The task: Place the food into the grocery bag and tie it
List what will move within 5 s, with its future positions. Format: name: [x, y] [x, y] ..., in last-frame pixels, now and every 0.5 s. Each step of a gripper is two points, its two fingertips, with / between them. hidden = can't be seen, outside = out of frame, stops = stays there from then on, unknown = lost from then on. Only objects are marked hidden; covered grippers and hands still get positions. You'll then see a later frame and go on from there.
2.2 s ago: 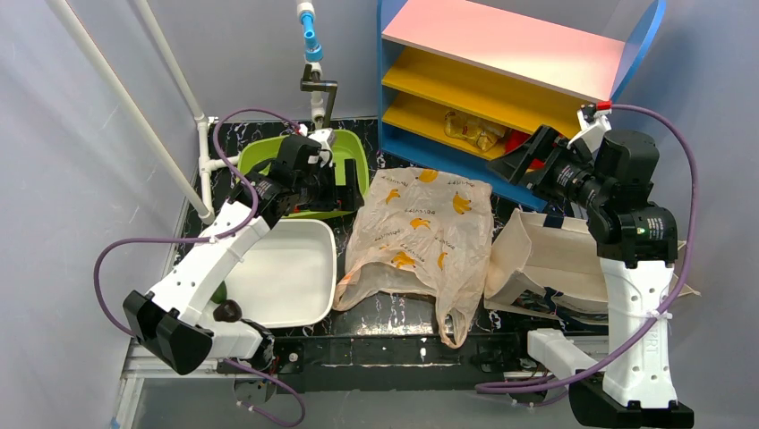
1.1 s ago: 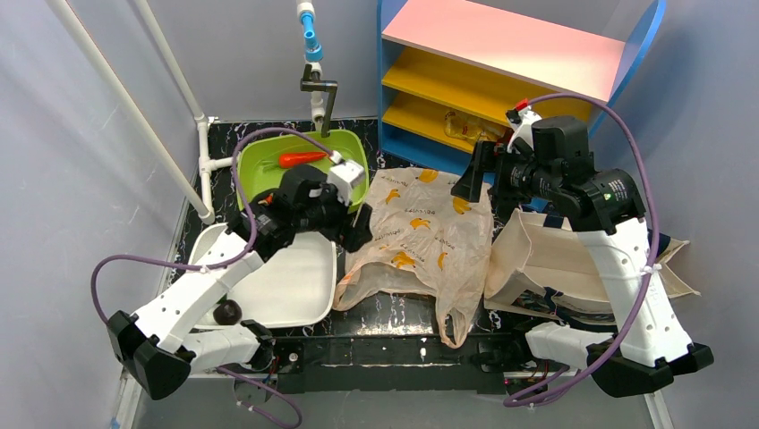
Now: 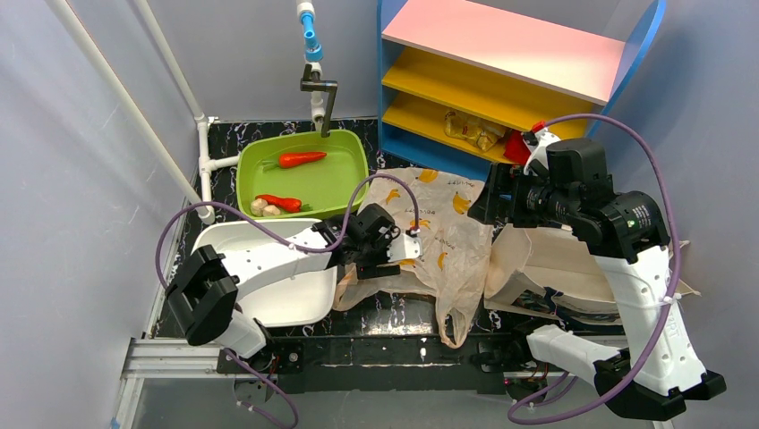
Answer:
banana-print plastic bag: [422, 241] [423, 239] [425, 240] [423, 245] [417, 253] [410, 262] [405, 268] stops
robot's left gripper: [372, 241]/[376, 268] [380, 250]/[380, 251] [387, 229]/[388, 230] [386, 219]/[388, 220] [384, 218]/[386, 219] [373, 231]/[374, 232] [367, 236]/[368, 237] [366, 235]/[368, 236] [364, 232]/[366, 233] stops
robot's right gripper: [471, 211]/[506, 212] [471, 211]/[506, 212] [466, 192]/[502, 194] [478, 148]/[514, 156] [471, 141]/[501, 157] [466, 141]/[492, 161] [477, 142]/[499, 163] [477, 134]/[496, 153] [475, 133]/[490, 148] [481, 142]/[484, 145] [482, 148]/[482, 148]

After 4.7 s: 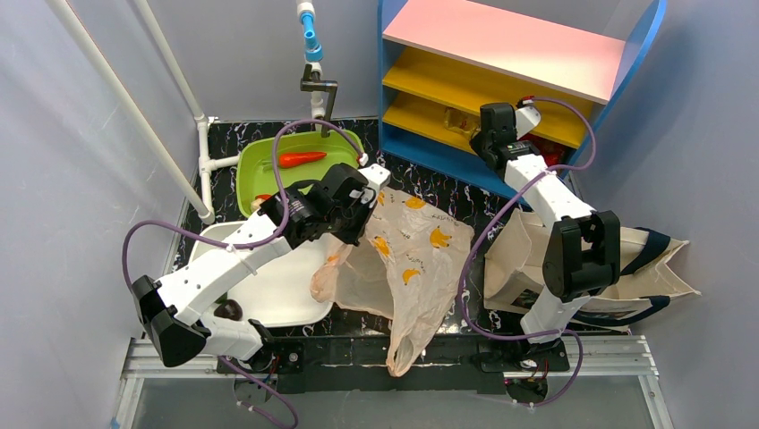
yellow snack packet: [474, 124] [471, 125] [462, 129] [459, 130] [457, 130] [454, 129] stops
robot's right gripper: [482, 142]/[484, 144] [482, 149]/[482, 149] [475, 156]/[480, 160] [464, 143]/[486, 159] [466, 135]/[487, 155] [467, 137]/[476, 146] [461, 132]/[480, 152] [454, 128]/[473, 148] [453, 129]/[471, 150] [453, 136]/[472, 156] [451, 135]/[470, 156]

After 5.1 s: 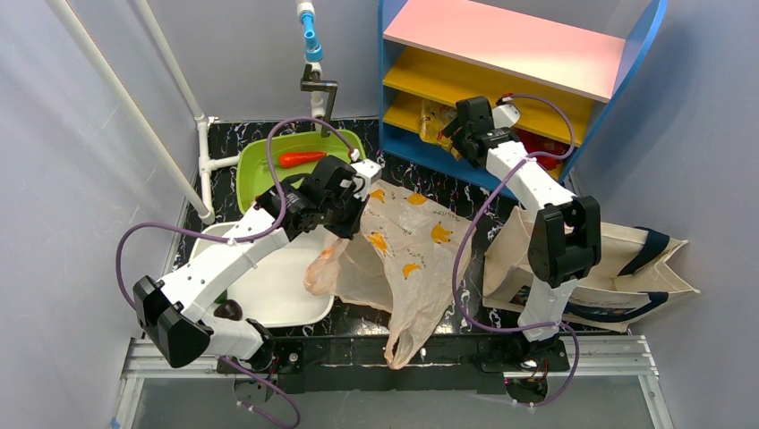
banana-print plastic bag: [398, 260] [396, 258] [398, 258] [402, 256] [412, 249] [419, 236] [426, 222] [427, 218] [429, 211] [431, 205] [432, 203]
yellow snack packet: [449, 128] [448, 130] [444, 140] [437, 173] [439, 159] [420, 179] [402, 199] [403, 217] [411, 227] [425, 226] [434, 216]
robot's left gripper: [357, 228]/[358, 229] [354, 230]/[356, 231] [356, 230]/[357, 230] [372, 220]/[373, 221] [389, 203]/[391, 203] [392, 188]/[394, 188] [399, 182]/[400, 181] [399, 182]/[400, 181] [393, 182]/[394, 182] [391, 185]/[393, 185] [392, 189]/[394, 188]
robot's right gripper: [451, 137]/[470, 157] [459, 148]/[465, 155] [457, 172]/[457, 172] [459, 183]/[459, 183] [458, 176]/[458, 176] [440, 189]/[440, 189] [434, 218]/[434, 218] [438, 233]/[438, 233] [452, 240]/[452, 240] [473, 238]/[473, 238] [474, 226]/[474, 226]

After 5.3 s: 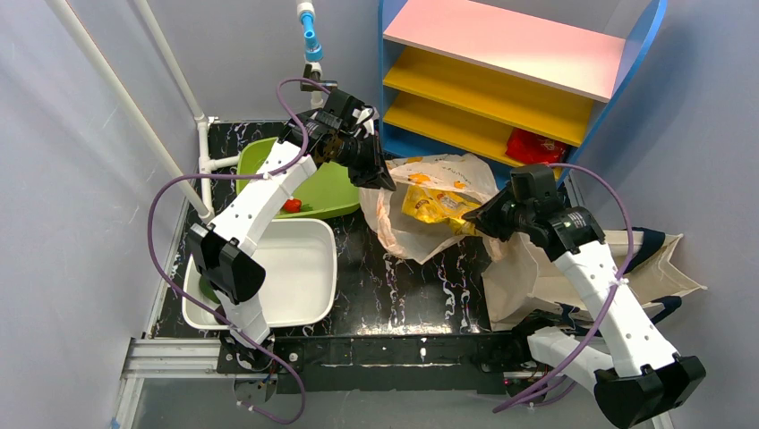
banana-print plastic bag: [432, 204] [431, 209] [430, 216] stops
yellow snack packet: [438, 206] [434, 214] [432, 230] [423, 227] [415, 225] [415, 225] [414, 227] stops
robot's left gripper: [394, 188]/[395, 188] [396, 190]/[397, 189] [392, 195]/[393, 195] [372, 218]/[374, 217] [361, 205]/[363, 205] [356, 199]/[357, 198] [358, 200]/[360, 200] [359, 202]/[361, 202] stops
robot's right gripper: [468, 218]/[468, 218] [445, 190]/[462, 209] [431, 185]/[452, 201] [434, 172]/[457, 184] [446, 129]/[474, 141] [473, 127]/[505, 136] [474, 135]/[507, 140] [496, 144]/[527, 148] [509, 143]/[535, 148] [514, 146]/[527, 149] [521, 153]/[521, 153]

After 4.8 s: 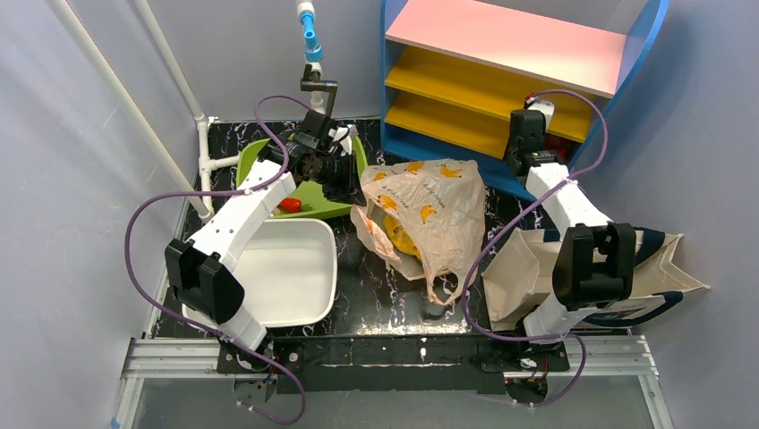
red snack packet: [541, 146] [542, 146] [542, 146] [541, 147] [540, 147] [535, 150] [527, 159] [518, 167] [508, 159] [470, 166] [460, 177]
robot's left gripper: [365, 203]/[366, 203] [366, 207]/[368, 207] [365, 211]/[366, 210] [363, 216]/[365, 216] [362, 220]/[364, 219] [359, 227]/[360, 227] [359, 221]/[361, 221] [367, 203]/[369, 203] [374, 190]/[375, 190] [377, 194]/[379, 193] [390, 215]/[391, 215]
robot's right gripper: [522, 154]/[522, 154] [512, 158]/[538, 164] [515, 155]/[545, 161] [516, 148]/[546, 155] [521, 136]/[551, 144] [532, 146]/[539, 148] [535, 159]/[535, 159] [520, 179]/[520, 179] [517, 165]/[517, 165] [499, 146]/[499, 146] [470, 165]/[470, 165]

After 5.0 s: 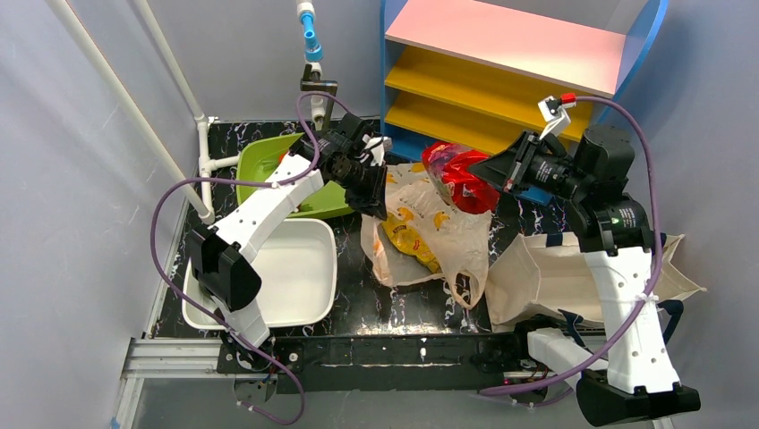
red snack packet: [460, 177] [506, 172] [574, 162] [609, 150] [617, 156] [617, 163] [623, 194] [626, 203] [612, 207] [577, 233] [540, 251]
beige canvas tote bag: [584, 280] [584, 280] [584, 279] [584, 279] [583, 278] [580, 273] [565, 254] [557, 246] stops
robot's left gripper: [382, 218]/[387, 218] [389, 198]/[418, 203] [479, 194]/[502, 199] [529, 221]/[547, 228] [538, 249]/[550, 255] [534, 239]/[536, 240] [511, 207]/[513, 208] [515, 210]/[517, 210] [518, 211]/[520, 212] [504, 208]/[532, 213] [456, 179]/[484, 188]
robot's right gripper: [469, 165]/[469, 165] [510, 162]/[510, 162] [583, 142]/[583, 142] [627, 139]/[627, 139] [629, 146]/[629, 146] [628, 148]/[628, 148] [642, 193]/[642, 193] [636, 191]/[636, 191] [617, 197]/[617, 197] [609, 188]/[631, 208] [537, 159]/[562, 164]

